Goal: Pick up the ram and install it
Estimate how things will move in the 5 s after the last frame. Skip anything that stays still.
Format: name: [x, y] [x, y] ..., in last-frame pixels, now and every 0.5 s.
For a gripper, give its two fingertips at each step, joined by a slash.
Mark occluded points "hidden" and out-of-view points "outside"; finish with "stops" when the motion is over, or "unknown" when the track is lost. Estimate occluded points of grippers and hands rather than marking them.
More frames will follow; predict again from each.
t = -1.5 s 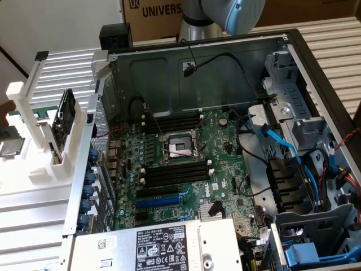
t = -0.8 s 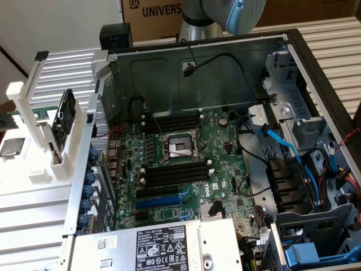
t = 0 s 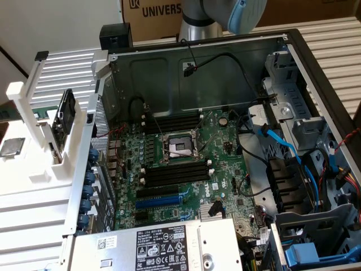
green RAM stick: [3, 113] [3, 110] [4, 108] [5, 103] [7, 97] [11, 91] [15, 87] [20, 86] [30, 85] [46, 83] [59, 81]
black robot gripper: outside outside outside [9, 104]/[10, 101] [17, 96]/[19, 94] [24, 91]/[25, 88] [28, 86]/[29, 84] [34, 85]/[35, 82] [44, 84]/[45, 81] [59, 81]/[60, 78] [73, 79]/[74, 76]

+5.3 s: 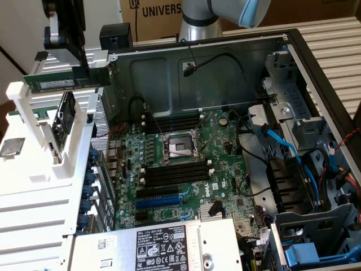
green RAM stick: [67, 80] [81, 80] [96, 79] [110, 79] [125, 79] [144, 83] [156, 92] [163, 101] [164, 107] stops
black robot gripper: [82, 78]/[82, 75] [96, 78]/[97, 75] [111, 77]/[111, 74] [125, 77]/[125, 74] [140, 76]/[140, 74] [159, 81]/[159, 78] [172, 91]/[172, 88] [179, 99]/[179, 96] [180, 106]/[180, 103] stops

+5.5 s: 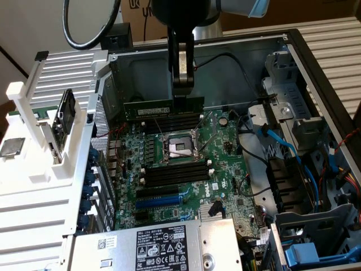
green RAM stick: [164, 108] [164, 110] [165, 112] [165, 114] [165, 115] [166, 119] [167, 122] [170, 124] [174, 125] [178, 124] [178, 124]
black robot gripper: [180, 107]/[180, 104] [180, 109]/[180, 106] [180, 111]/[180, 108] [180, 113]/[180, 110] [180, 114]/[180, 111] [181, 118]/[181, 115] [182, 121]/[182, 118] [186, 123]/[186, 120] [190, 124]/[190, 121] [195, 123]/[195, 120] [195, 123]/[195, 120]

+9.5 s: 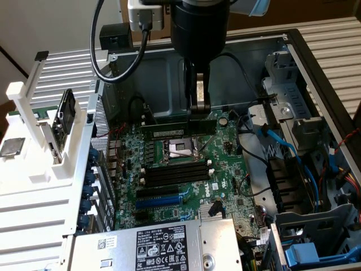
green RAM stick: [179, 130] [179, 133] [180, 135] [180, 137] [181, 138] [184, 138] stops
black robot gripper: [195, 129]/[195, 126] [195, 132]/[195, 129] [195, 134]/[195, 131] [195, 136]/[195, 133] [196, 137]/[196, 134] [199, 137]/[199, 134] stops

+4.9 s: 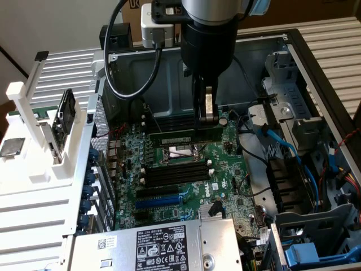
black robot gripper: [201, 137]/[201, 134] [201, 137]/[201, 134] [201, 135]/[201, 132] [199, 132]/[199, 129] [198, 133]/[198, 130] [197, 134]/[197, 131] [197, 135]/[197, 132] [196, 135]/[196, 132] [195, 135]/[195, 133] stops

